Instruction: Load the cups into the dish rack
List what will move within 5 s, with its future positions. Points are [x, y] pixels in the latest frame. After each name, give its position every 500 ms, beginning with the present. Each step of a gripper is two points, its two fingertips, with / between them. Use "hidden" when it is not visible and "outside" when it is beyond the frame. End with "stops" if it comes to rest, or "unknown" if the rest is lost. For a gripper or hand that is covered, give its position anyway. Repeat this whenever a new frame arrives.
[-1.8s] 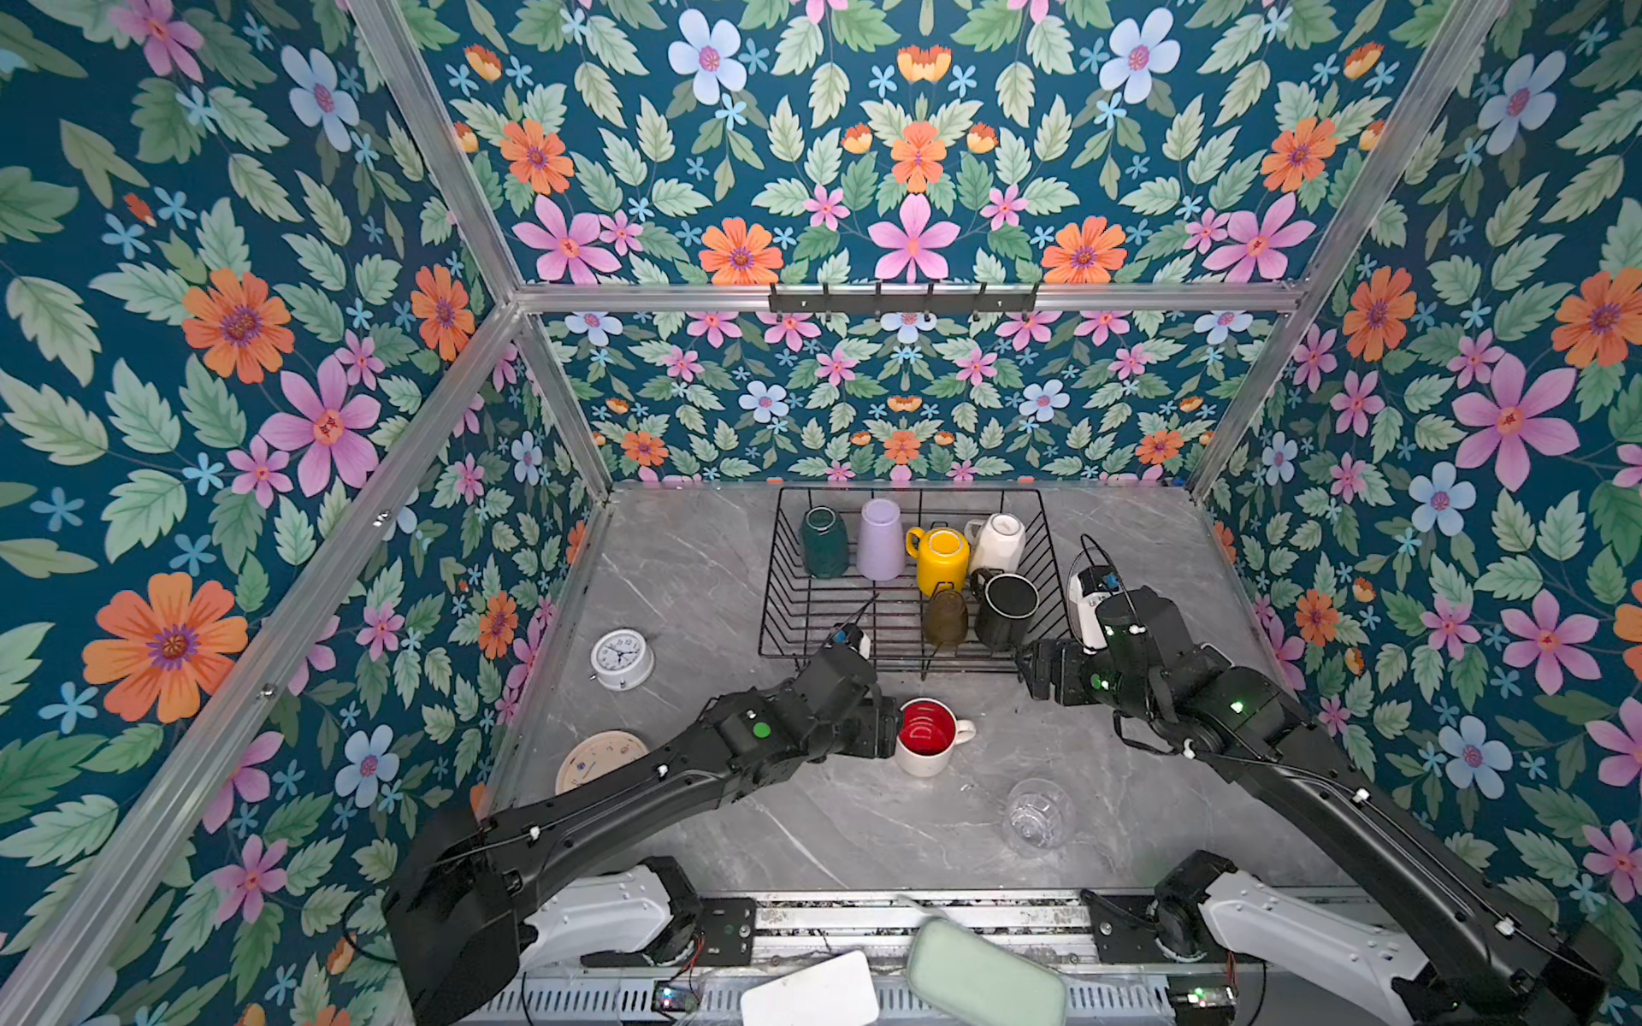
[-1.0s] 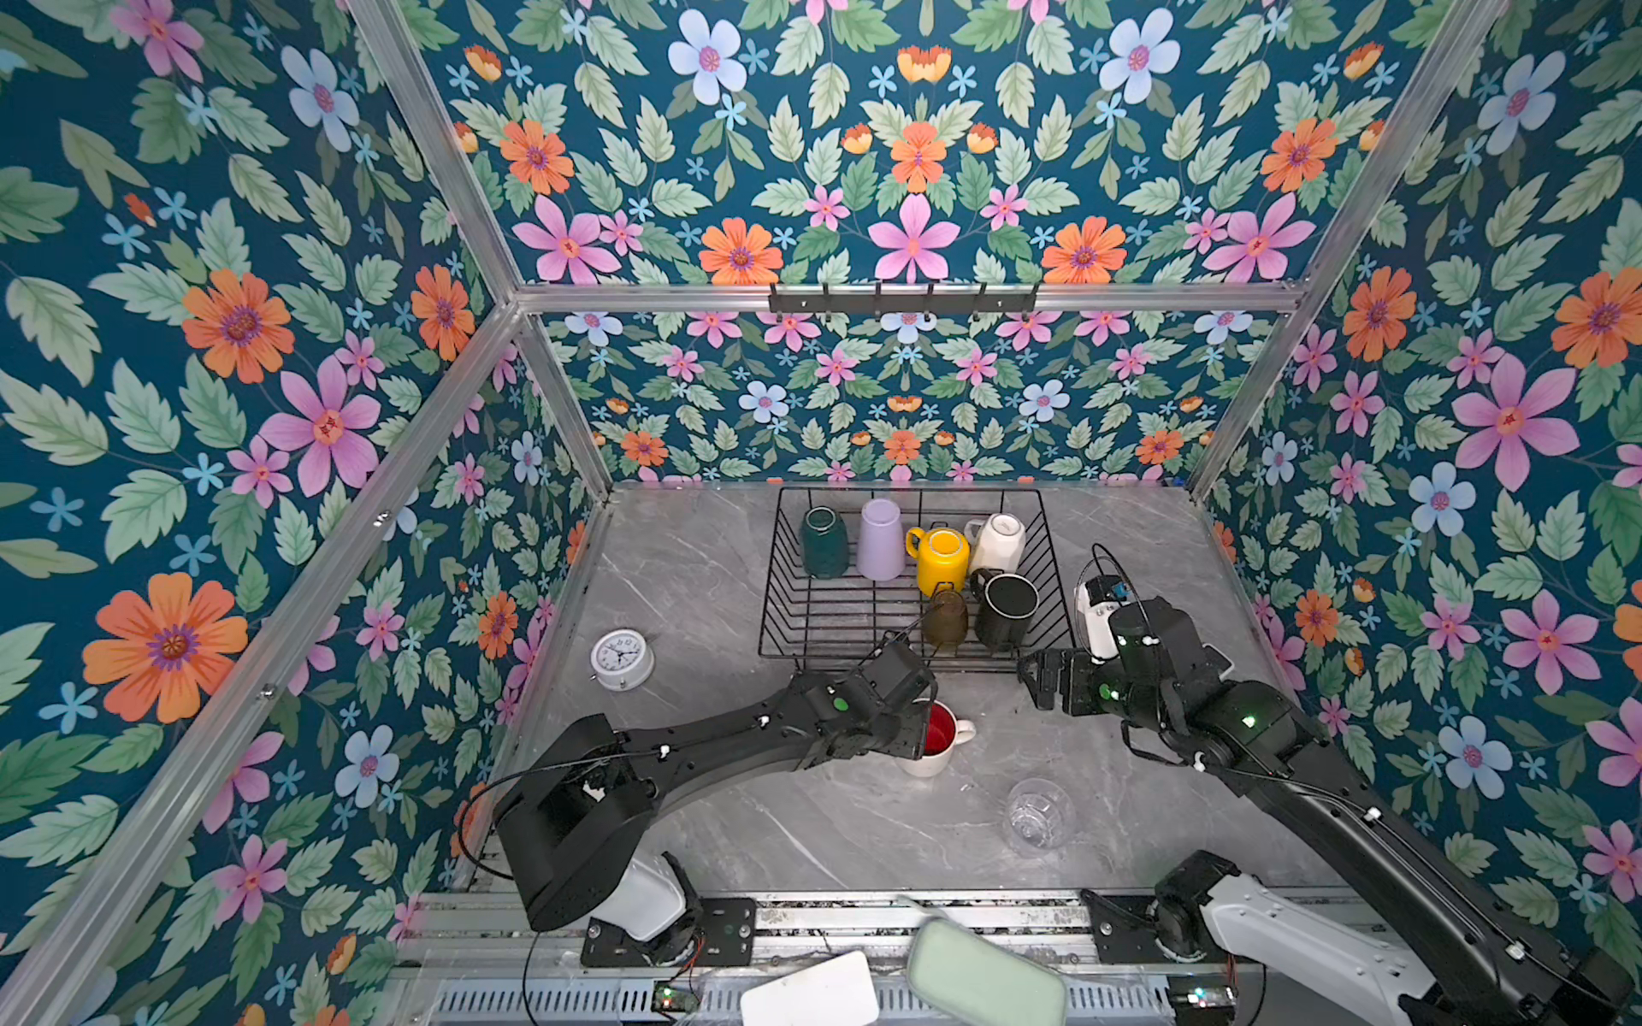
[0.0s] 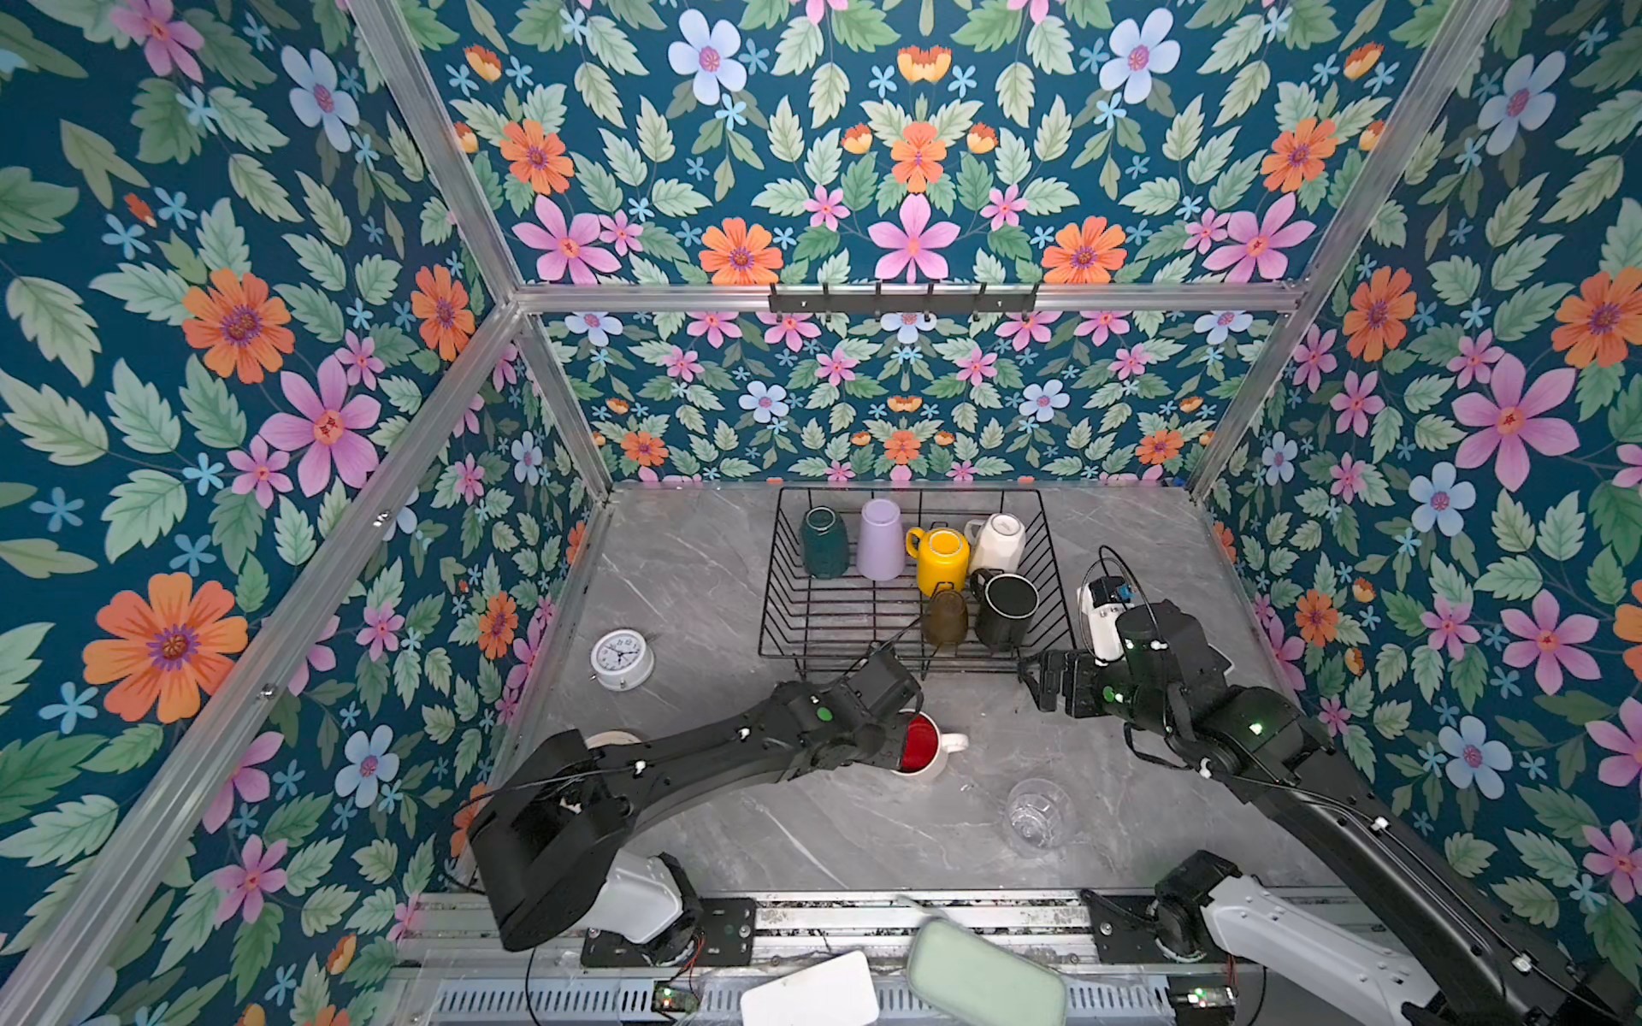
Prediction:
white mug with red interior: [919, 746] [908, 713] [906, 697] [911, 692] [914, 689] [915, 688] [916, 687] [915, 685] [915, 676] [921, 652] [903, 580]
robot's left gripper: [885, 735]/[888, 736] [862, 704]/[865, 704] [885, 692]/[886, 691] [892, 689]/[892, 689] [894, 689]/[895, 689] [895, 689]/[895, 688] [895, 688]/[896, 687] [895, 687]/[896, 686] [895, 684]/[895, 683] [877, 669]/[887, 664] [698, 641]/[759, 631]
robot's right gripper: [1020, 666]/[1082, 663] [1001, 662]/[1049, 645] [976, 673]/[1001, 627] [953, 694]/[962, 632] [918, 705]/[921, 641] [900, 712]/[898, 650] [897, 713]/[892, 659] [898, 712]/[893, 657] [895, 704]/[892, 651] [899, 673]/[909, 628] [884, 595]/[923, 570]

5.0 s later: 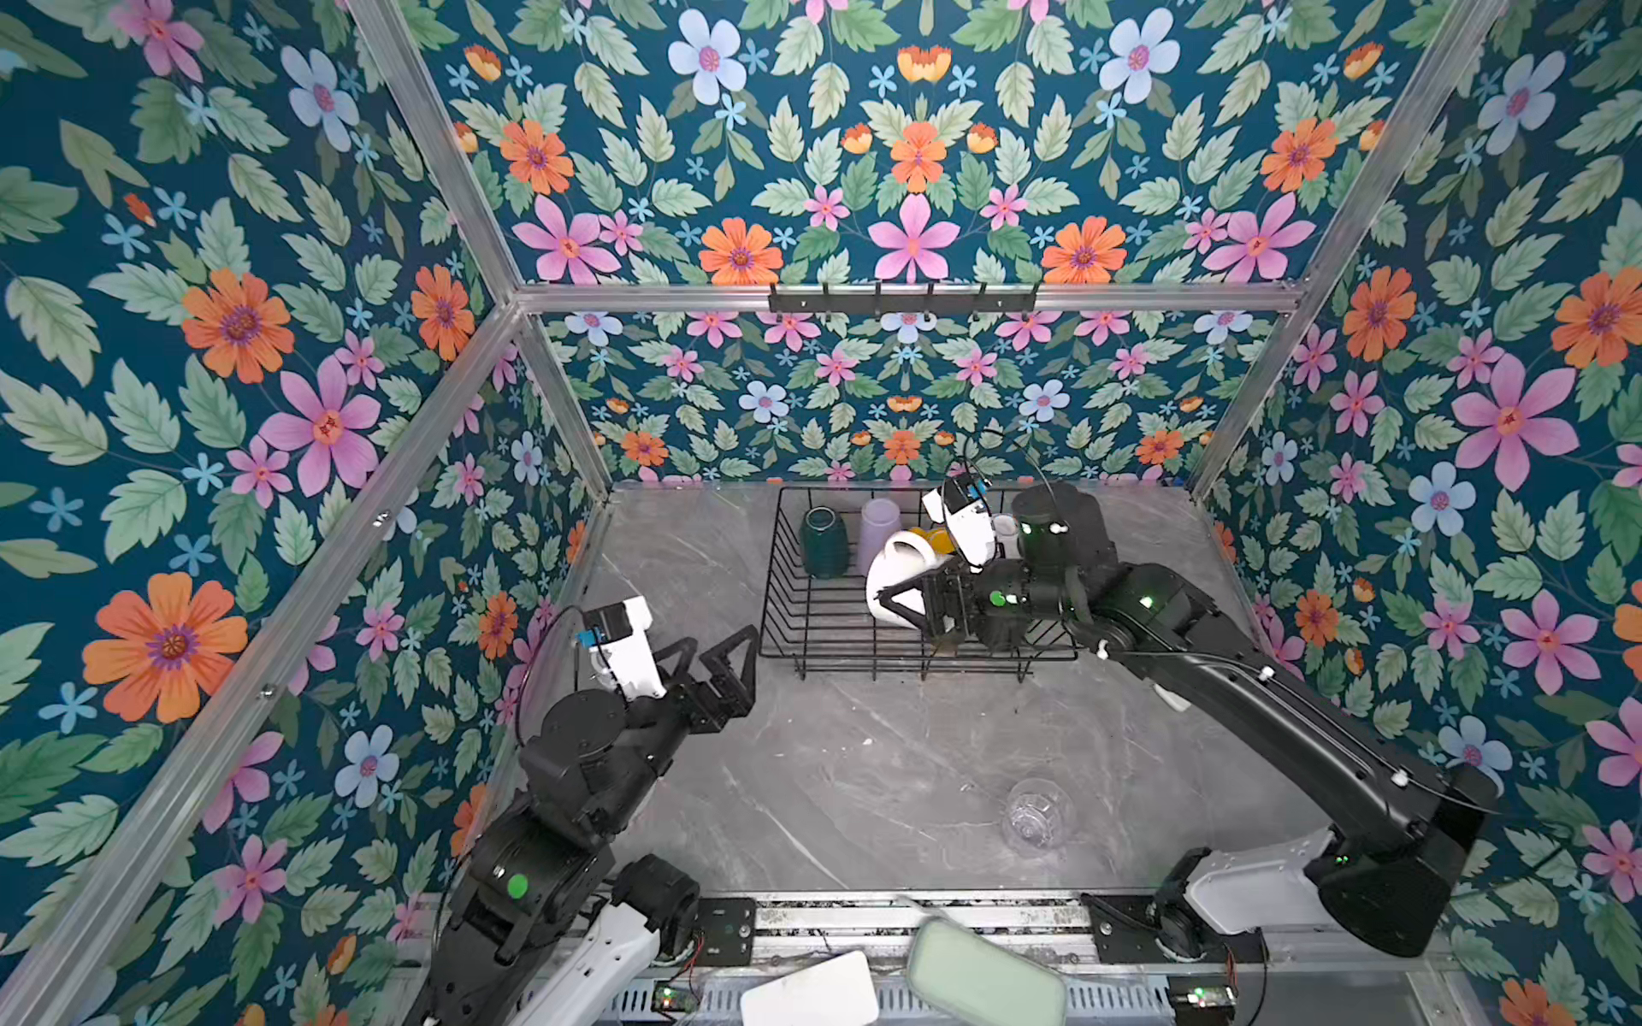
white mug with red interior: [903, 580] [885, 567] [888, 580] [888, 595] [888, 600] stops
robot's left gripper: [697, 641]/[758, 631] [630, 685]/[699, 667] [612, 697]/[683, 676] [607, 701]/[677, 679] [605, 704]/[674, 681] [605, 705]/[674, 681] [605, 705]/[674, 682] [605, 705]/[675, 682] [604, 707]/[673, 684] [635, 693]/[701, 672] [650, 688]/[712, 668]
robot's right gripper: [884, 595]/[923, 570] [860, 579]/[909, 559] [860, 597]/[907, 573] [865, 616]/[908, 589] [866, 623]/[907, 595] [865, 623]/[905, 595] [864, 626]/[905, 597] [863, 624]/[907, 592] [875, 591]/[924, 562] [994, 687]/[1048, 669] [1043, 772]/[1091, 766]

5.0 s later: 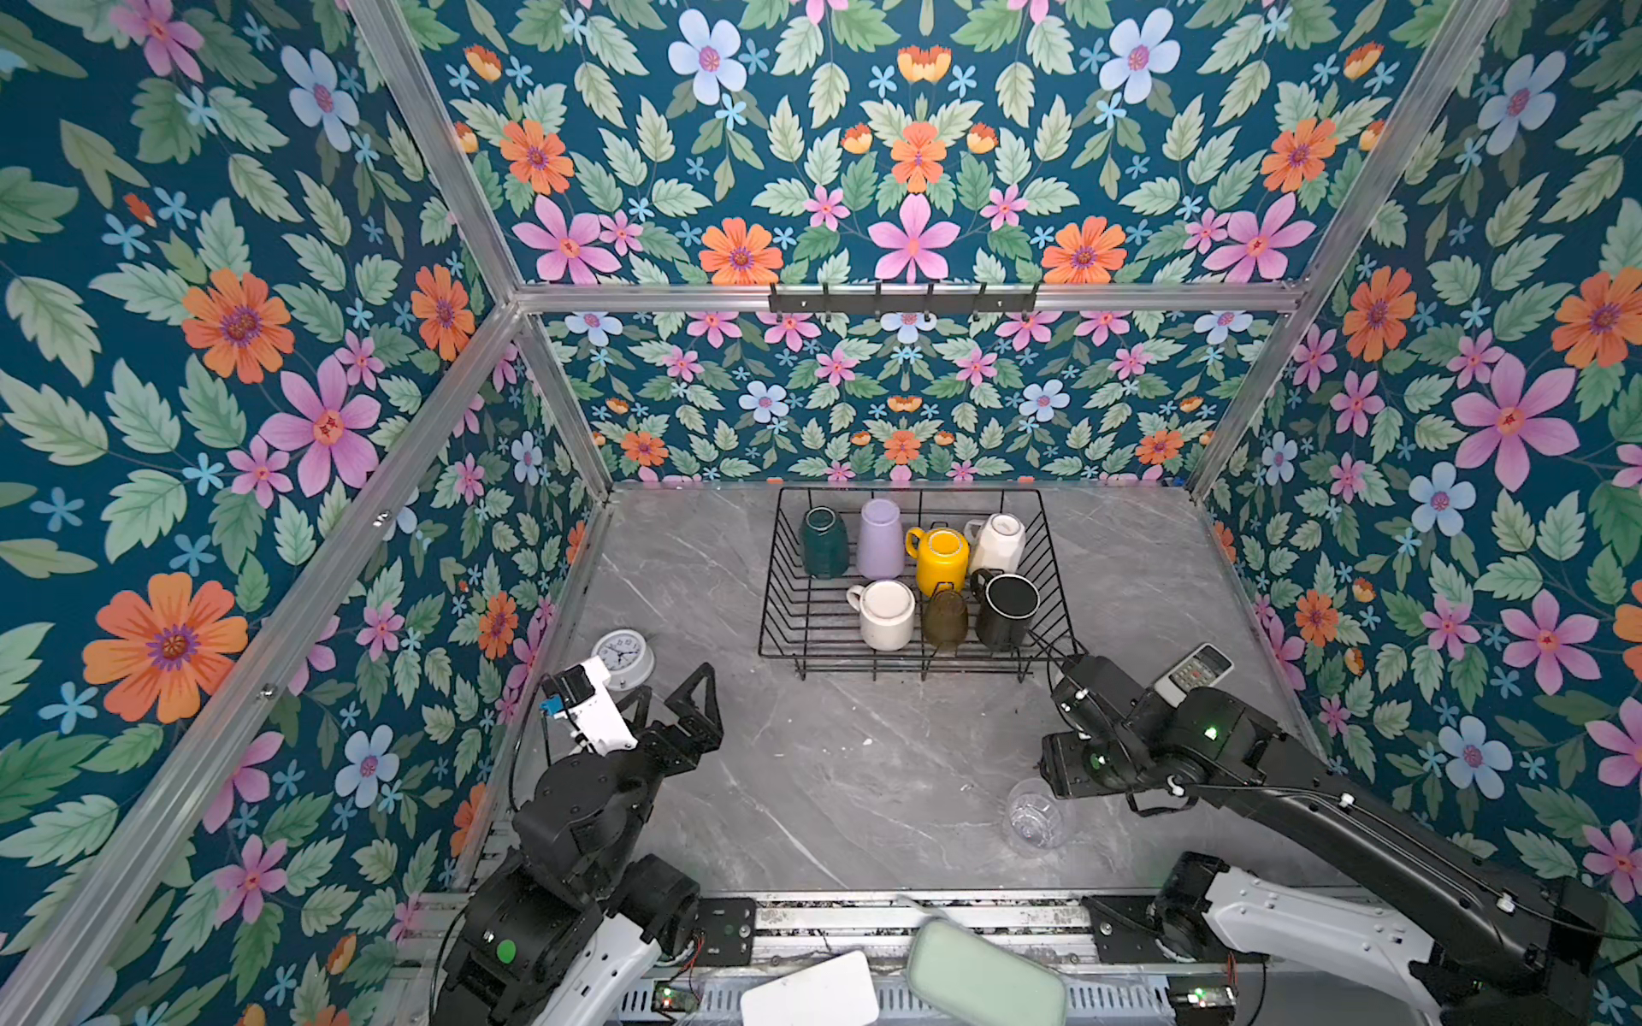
clear glass tumbler: [1034, 816] [1034, 816] [1024, 808] [984, 766] [926, 708] [898, 703] [883, 712] [856, 715] [830, 711] [827, 702] [823, 693]
robot's left gripper: [650, 688]/[712, 668] [649, 688]/[711, 668] [648, 688]/[710, 667] [676, 681]/[734, 670] [800, 680]/[831, 711] [840, 689]/[852, 736] [841, 689]/[854, 736] [842, 691]/[855, 740] [845, 694]/[855, 741] [845, 698]/[853, 734] [835, 685]/[850, 720]
robot's right gripper: [1043, 772]/[1091, 766] [1052, 812]/[1086, 810] [1055, 810]/[1058, 810] [1010, 771]/[1014, 771] [958, 710]/[960, 711] [921, 694]/[921, 695] [919, 707]/[919, 708] [882, 715]/[883, 715] [858, 711]/[859, 712] [853, 706]/[854, 707] [879, 691]/[889, 695]

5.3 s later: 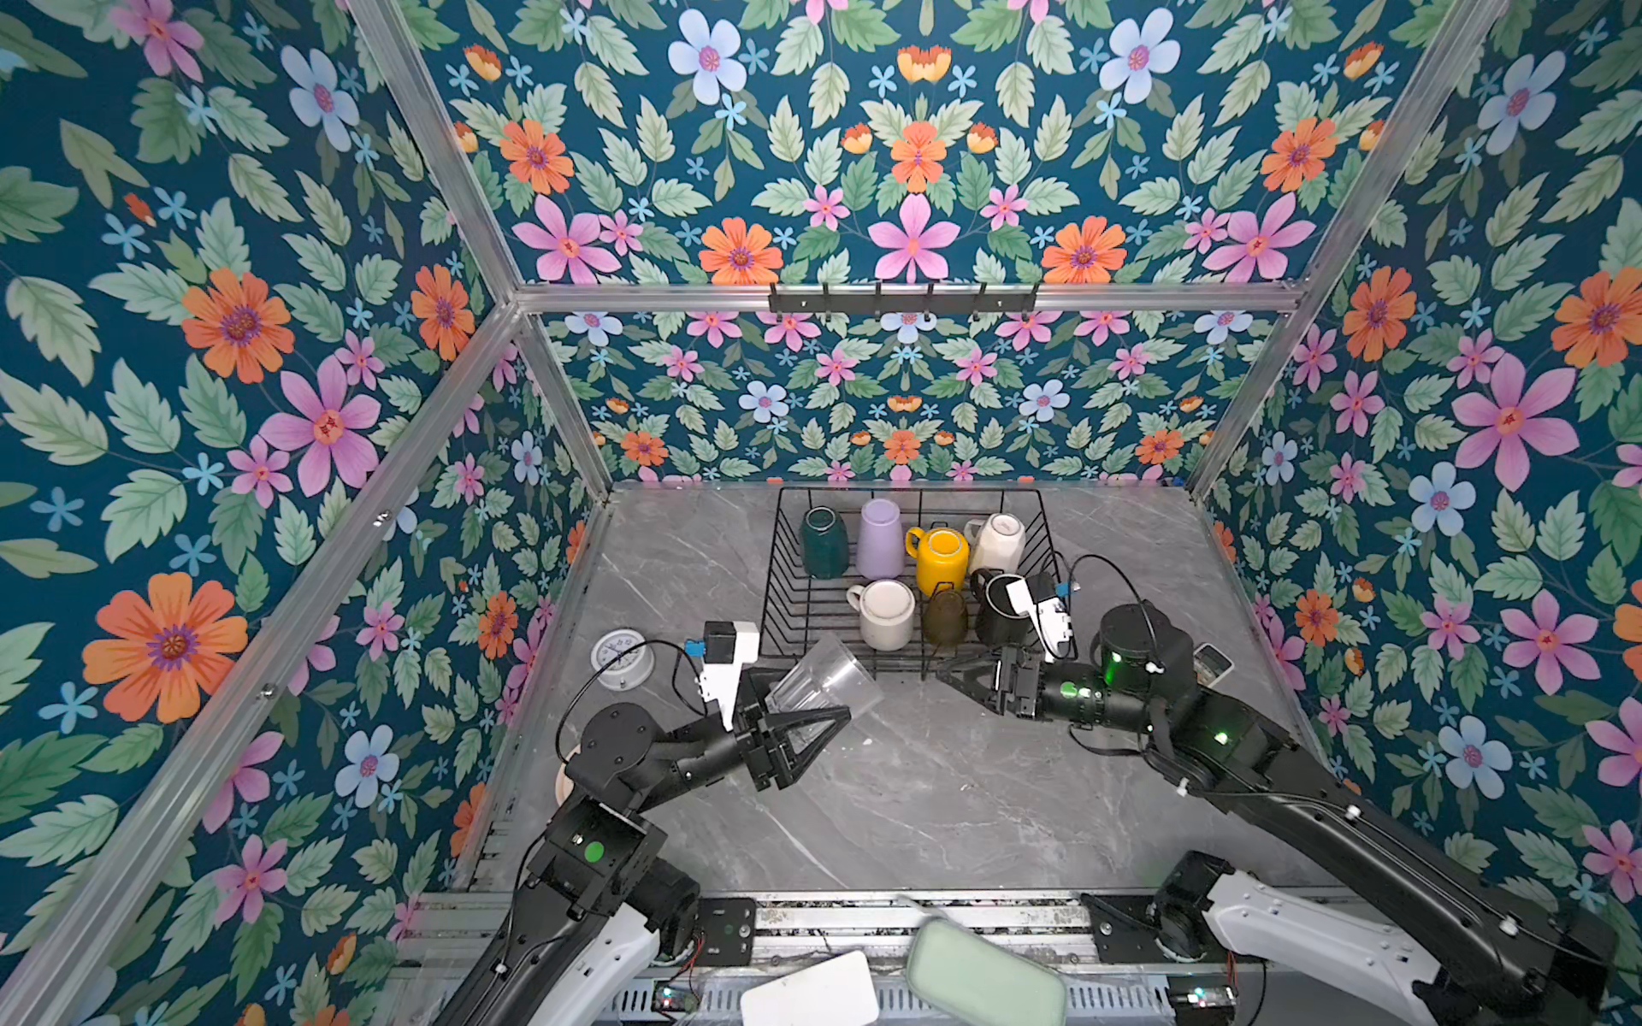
clear glass tumbler: [821, 687] [831, 659] [830, 633] [815, 610] stops
robot's left gripper: [828, 675]/[848, 707] [818, 636]/[854, 650] [819, 655]/[856, 669] [784, 623]/[832, 635] [779, 614]/[823, 632] [785, 619]/[825, 640] [792, 624]/[830, 646] [793, 626]/[829, 648] [788, 619]/[833, 645] [783, 607]/[834, 635] [750, 562]/[815, 586]
robot's right gripper: [939, 668]/[964, 676] [1013, 675]/[1060, 685] [1000, 680]/[1051, 687] [989, 687]/[1039, 690] [991, 697]/[1041, 698] [993, 704]/[1042, 704] [994, 710]/[1041, 710] [996, 708]/[1041, 710] [998, 704]/[1041, 708] [997, 703]/[1039, 707] [1028, 665]/[1076, 674]

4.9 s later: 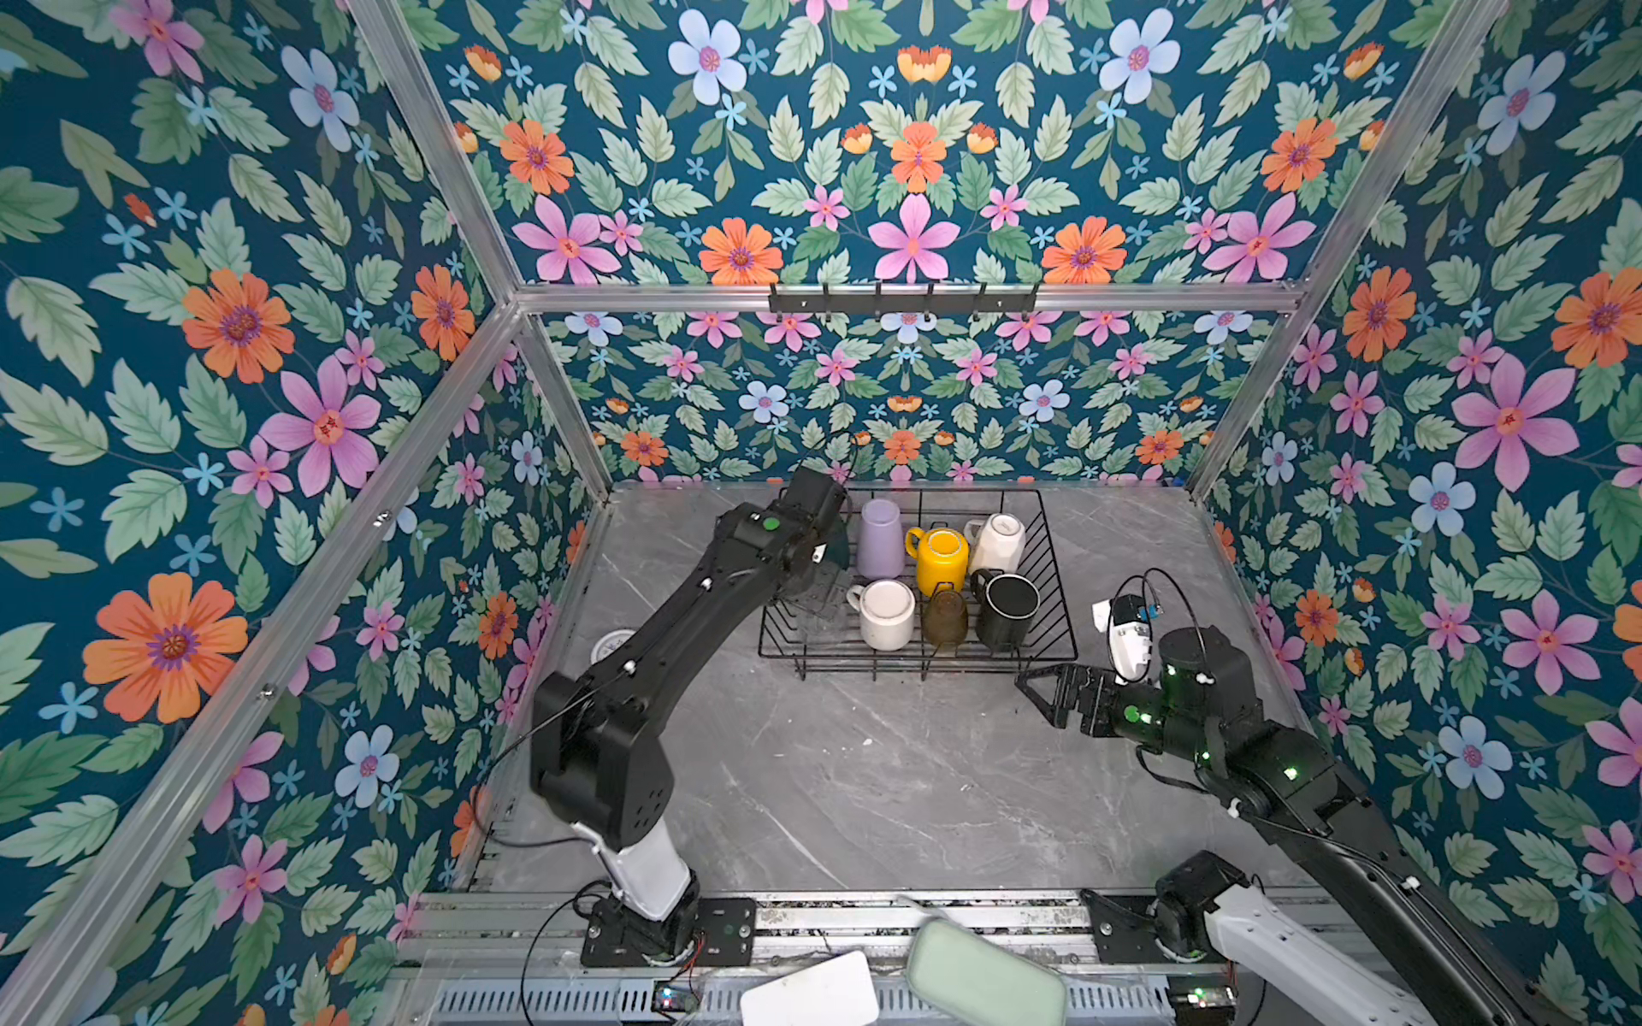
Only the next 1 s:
robot's left gripper: [765, 571]/[826, 597] [672, 590]/[747, 593] [617, 660]/[685, 640]
robot's right gripper: [1017, 678]/[1064, 683] [1063, 637]/[1126, 646] [1109, 650]/[1176, 663]

